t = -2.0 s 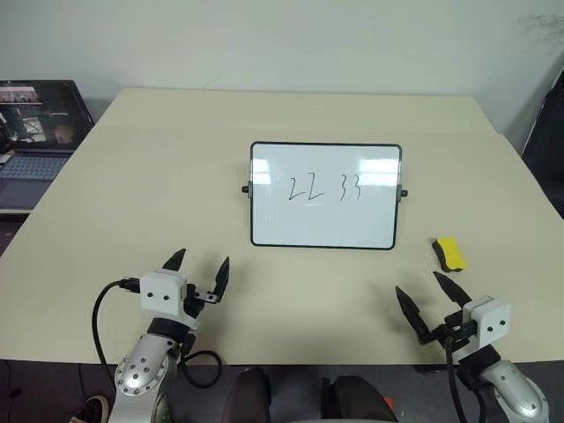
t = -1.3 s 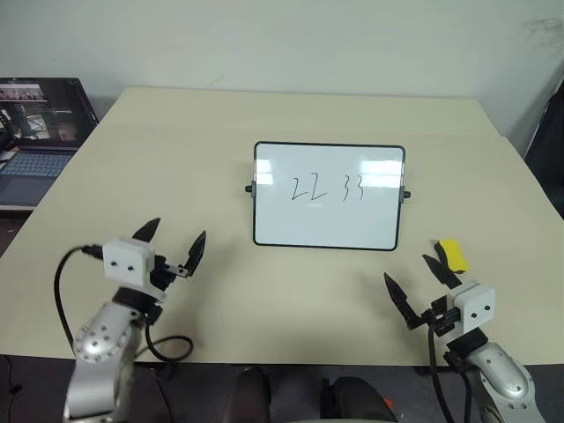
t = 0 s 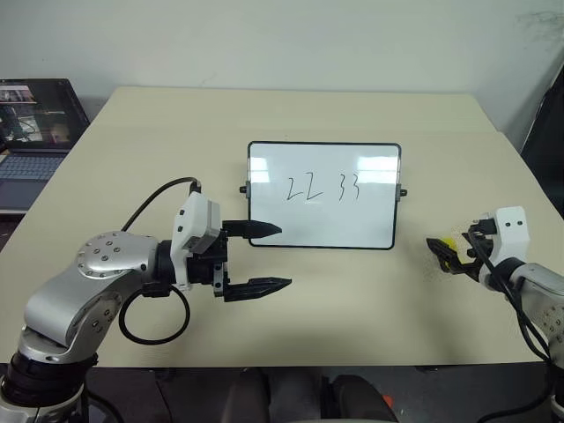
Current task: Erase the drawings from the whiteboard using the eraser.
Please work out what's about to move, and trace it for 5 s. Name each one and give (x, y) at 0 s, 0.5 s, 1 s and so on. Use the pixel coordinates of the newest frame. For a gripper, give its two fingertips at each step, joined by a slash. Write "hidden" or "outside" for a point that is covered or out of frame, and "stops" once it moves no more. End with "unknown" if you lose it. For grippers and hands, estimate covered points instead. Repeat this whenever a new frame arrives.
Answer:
yellow and black eraser: (449, 255) (449, 255) (449, 255) (447, 252) (449, 217) (372, 187) (316, 149) (315, 165) (291, 197) (289, 187) (287, 171)
left gripper: (282, 230)/(292, 281) (284, 232)/(294, 282) (286, 232)/(297, 281) (286, 231)/(297, 280) (234, 200)/(262, 229) (221, 205)/(248, 234) (211, 199)/(239, 229) (212, 200)/(241, 231) (219, 200)/(245, 232) (215, 204)/(241, 234) (212, 207)/(239, 237)
right gripper: (426, 238)/(466, 231) (427, 246)/(463, 239) (434, 246)/(458, 241) (434, 244)/(457, 240) (436, 211)/(458, 205) (359, 187)/(377, 174) (305, 154)/(321, 137) (307, 172)/(323, 156) (285, 204)/(299, 188) (284, 194)/(297, 178) (281, 179)/(294, 163)

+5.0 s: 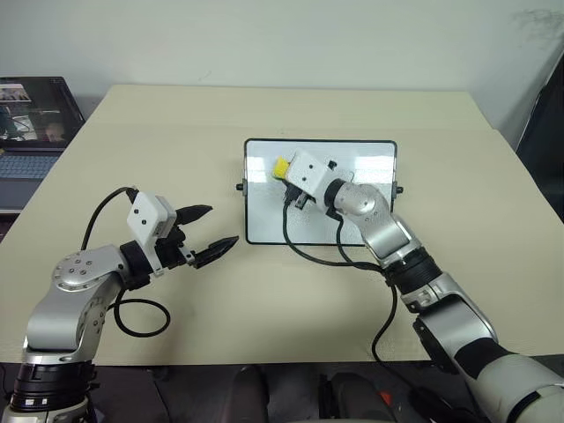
yellow and black eraser: (287, 171) (288, 190) (299, 179) (312, 165) (303, 165) (298, 154) (296, 164) (294, 168) (291, 172) (295, 188) (324, 203)
left gripper: (212, 207)/(239, 237) (214, 206)/(240, 236) (217, 206)/(242, 236) (219, 205)/(244, 236) (219, 207)/(245, 237) (218, 207)/(244, 237) (219, 210)/(244, 240) (219, 215)/(243, 245) (220, 219)/(242, 250) (224, 218)/(245, 250) (231, 214)/(252, 248)
right gripper: (281, 179)/(294, 163) (280, 196)/(295, 181) (292, 185)/(305, 168) (306, 174)/(317, 157) (299, 175)/(308, 156) (294, 164)/(303, 145) (292, 174)/(301, 154) (289, 177)/(299, 159) (286, 181)/(297, 163) (287, 194)/(300, 177) (310, 205)/(326, 189)

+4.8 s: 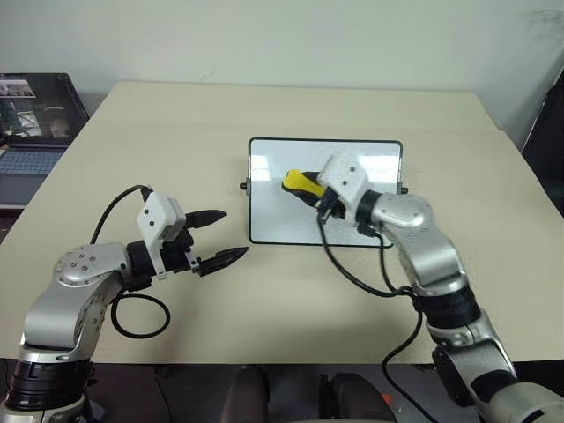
yellow and black eraser: (302, 186) (357, 227) (381, 216) (373, 178) (355, 171) (343, 187) (340, 174) (326, 188) (315, 195) (302, 194) (342, 193)
left gripper: (227, 213)/(248, 248) (236, 215)/(257, 249) (250, 209)/(269, 245) (261, 205)/(279, 244) (264, 205)/(282, 245) (263, 208)/(281, 246) (263, 209)/(281, 247) (263, 210)/(280, 248) (261, 211)/(279, 249) (260, 213)/(279, 252) (268, 214)/(286, 254)
right gripper: (289, 189)/(304, 172) (343, 229)/(360, 215) (366, 216)/(385, 204) (360, 180)/(378, 166) (345, 175)/(361, 160) (333, 192)/(349, 176) (331, 179)/(347, 164) (318, 193)/(333, 178) (307, 200)/(322, 185) (293, 199)/(308, 184) (330, 195)/(349, 182)

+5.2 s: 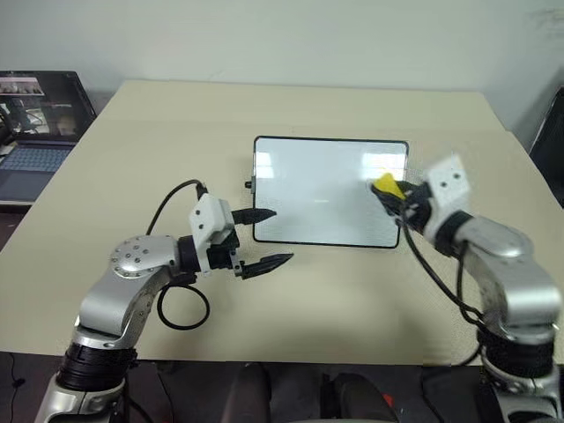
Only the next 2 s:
yellow and black eraser: (390, 191) (434, 232) (452, 245) (461, 248) (469, 249)
left gripper: (277, 213)/(294, 255) (323, 224)/(330, 272) (298, 220)/(310, 260) (240, 207)/(268, 232) (174, 205)/(216, 212)
right gripper: (375, 191)/(397, 181) (422, 230)/(444, 220) (422, 241)/(449, 230) (404, 240)/(439, 229) (380, 249)/(420, 237)

